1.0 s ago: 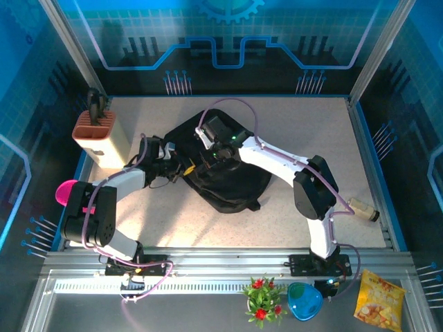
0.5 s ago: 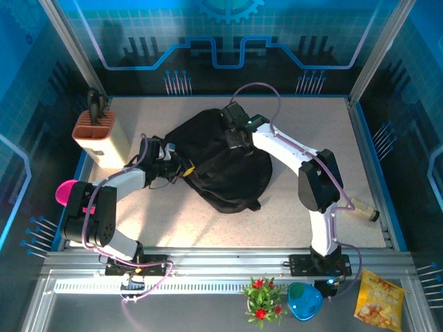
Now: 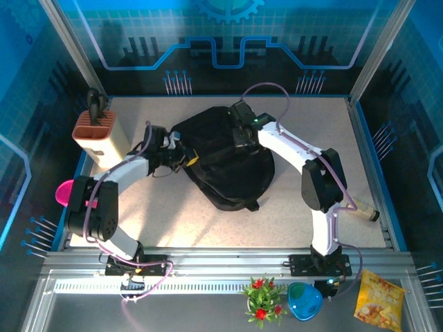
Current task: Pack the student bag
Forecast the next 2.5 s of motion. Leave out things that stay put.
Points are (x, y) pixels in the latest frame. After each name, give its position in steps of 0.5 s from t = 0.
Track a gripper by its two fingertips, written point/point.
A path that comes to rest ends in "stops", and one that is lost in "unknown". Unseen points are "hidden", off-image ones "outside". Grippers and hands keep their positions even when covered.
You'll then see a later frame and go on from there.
black backpack: (224, 158) (232, 153) (236, 151) stops
left gripper: (198, 157)/(194, 150) (196, 142)/(190, 133) (183, 148)/(176, 138) (163, 162)/(138, 160) (160, 158)/(126, 166) (165, 157)/(130, 162)
right gripper: (239, 149)/(246, 147) (250, 140)/(253, 129) (276, 145)/(279, 130) (297, 165)/(326, 162) (296, 165)/(329, 168) (293, 158)/(326, 160)

